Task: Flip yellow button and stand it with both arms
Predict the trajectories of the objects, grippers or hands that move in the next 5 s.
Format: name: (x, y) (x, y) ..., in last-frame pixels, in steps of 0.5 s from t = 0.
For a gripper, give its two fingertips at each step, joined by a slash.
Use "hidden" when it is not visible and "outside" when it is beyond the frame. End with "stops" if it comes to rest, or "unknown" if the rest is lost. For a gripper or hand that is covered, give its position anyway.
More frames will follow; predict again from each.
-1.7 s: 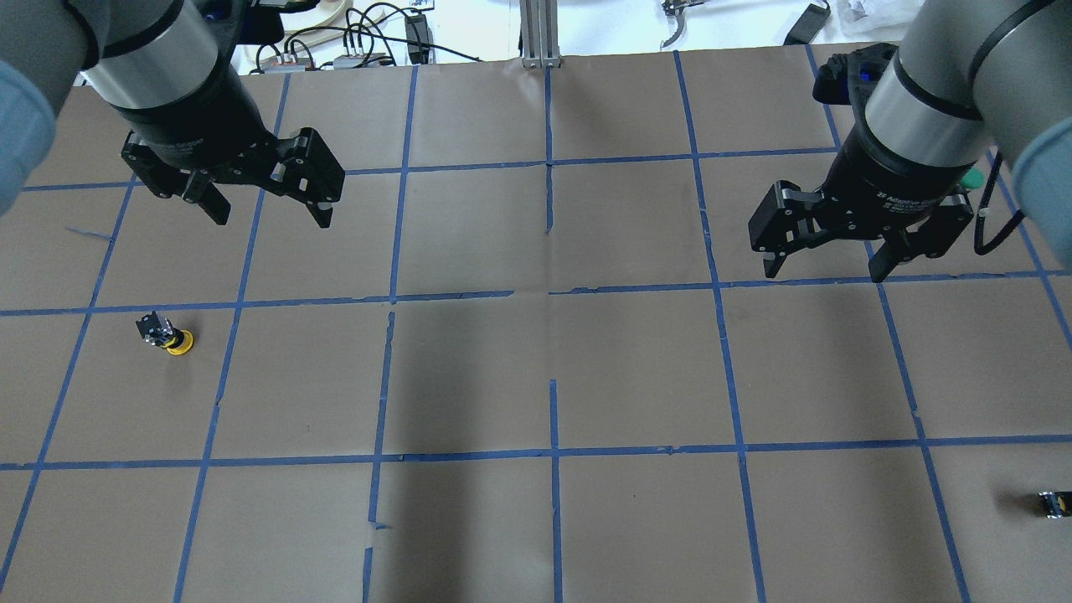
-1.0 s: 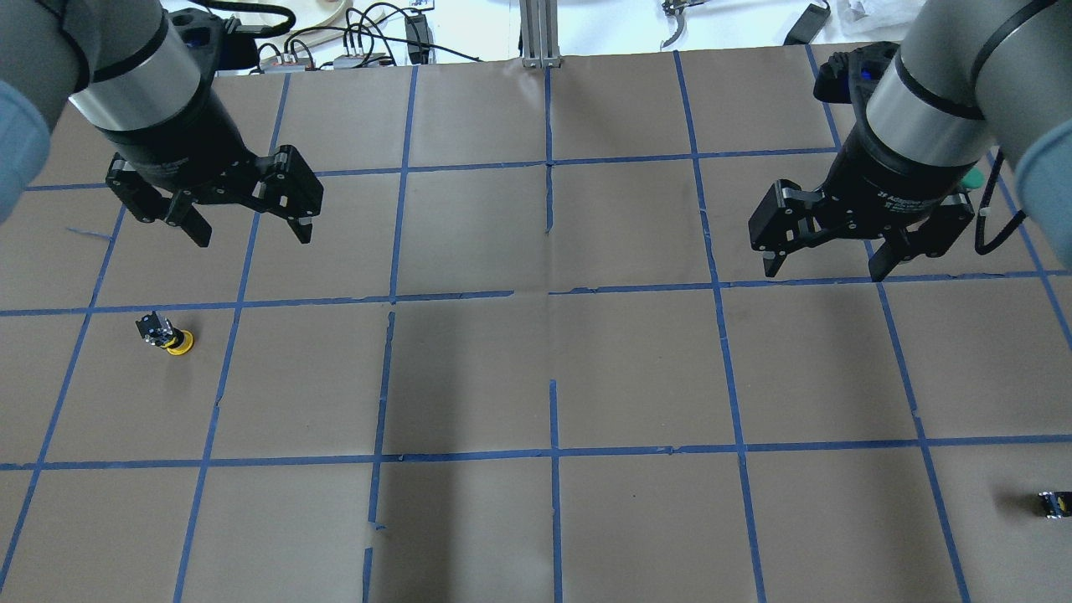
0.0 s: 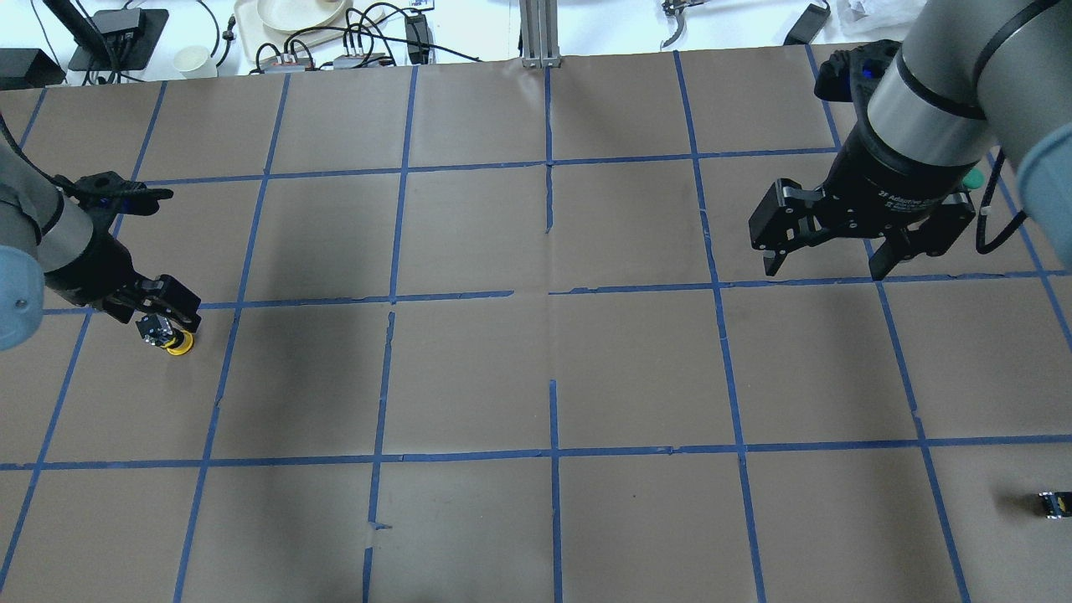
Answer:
yellow push button: (166, 335) (166, 335) (166, 335) (170, 331) (176, 325) (204, 311) (341, 269) (467, 247) (558, 231) (625, 211) (669, 183)
robot's left gripper: (131, 317)/(194, 325) (132, 312)/(166, 351) (140, 308)/(159, 353) (148, 311)/(163, 347) (154, 317)/(163, 338) (185, 294)/(193, 314) (325, 254)/(334, 271) (456, 246)/(463, 257) (543, 226)/(542, 235) (600, 212)/(593, 221) (643, 183)/(636, 191)
robot's right gripper: (772, 267)/(870, 272) (772, 269)/(869, 274) (773, 268)/(870, 273) (773, 267)/(870, 272) (775, 267)/(872, 270) (780, 260)/(878, 264) (777, 262)/(875, 268) (750, 229)/(840, 259) (735, 157)/(802, 227) (699, 115)/(750, 204) (676, 112)/(722, 208)

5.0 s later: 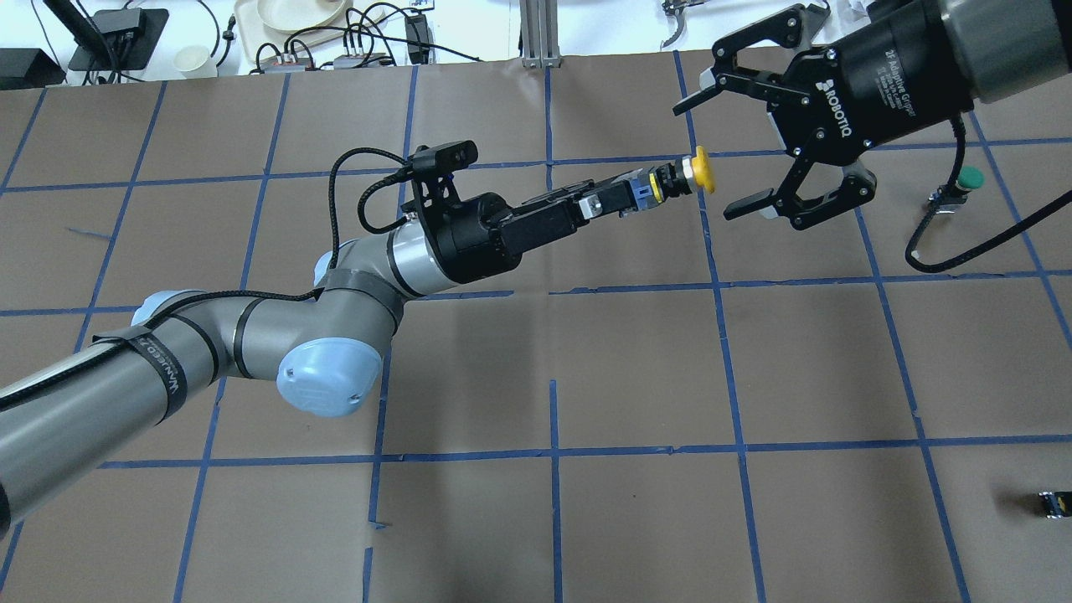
yellow push button: (668, 183) (675, 182) (682, 181) (683, 181) (684, 181) (699, 170) (772, 197) (876, 258) (938, 292) (974, 309) (1010, 325)
robot's left gripper: (640, 183)/(633, 191) (655, 182)/(647, 190) (655, 182)/(647, 191) (655, 182)/(647, 191) (653, 176)/(637, 190) (650, 155)/(633, 158) (613, 116)/(630, 94) (537, 77)/(584, 41) (383, 144)/(453, 130) (234, 189)/(315, 187) (205, 201)/(289, 197)
robot's right gripper: (677, 112)/(724, 208) (673, 113)/(718, 209) (684, 130)/(728, 214) (684, 163)/(706, 205) (685, 162)/(706, 204) (705, 148)/(726, 190) (778, 180)/(807, 212) (872, 242)/(905, 256) (980, 294)/(1007, 289) (1009, 320)/(1028, 303) (1024, 331)/(1034, 309)

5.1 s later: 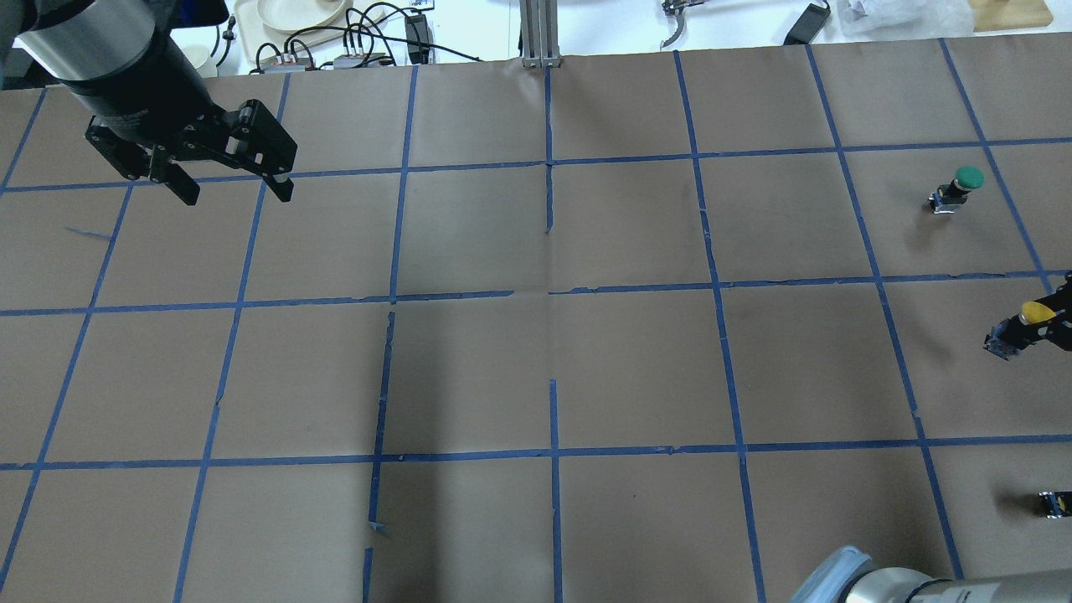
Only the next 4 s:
robot's left gripper: (202, 199)/(287, 195) (211, 186)/(299, 174) (216, 186)/(306, 177) (214, 190)/(305, 181) (219, 214)/(309, 206) (221, 216)/(310, 209) (221, 211)/(311, 204) stops
robot's right gripper: (1026, 333)/(1035, 310) (1025, 335)/(1027, 310) (1016, 329)/(1016, 303) (1021, 336)/(1023, 287) (1047, 325)/(1064, 271) (1020, 279)/(1067, 244) (880, 249)/(974, 251) (780, 268)/(880, 280) (772, 279)/(870, 289)

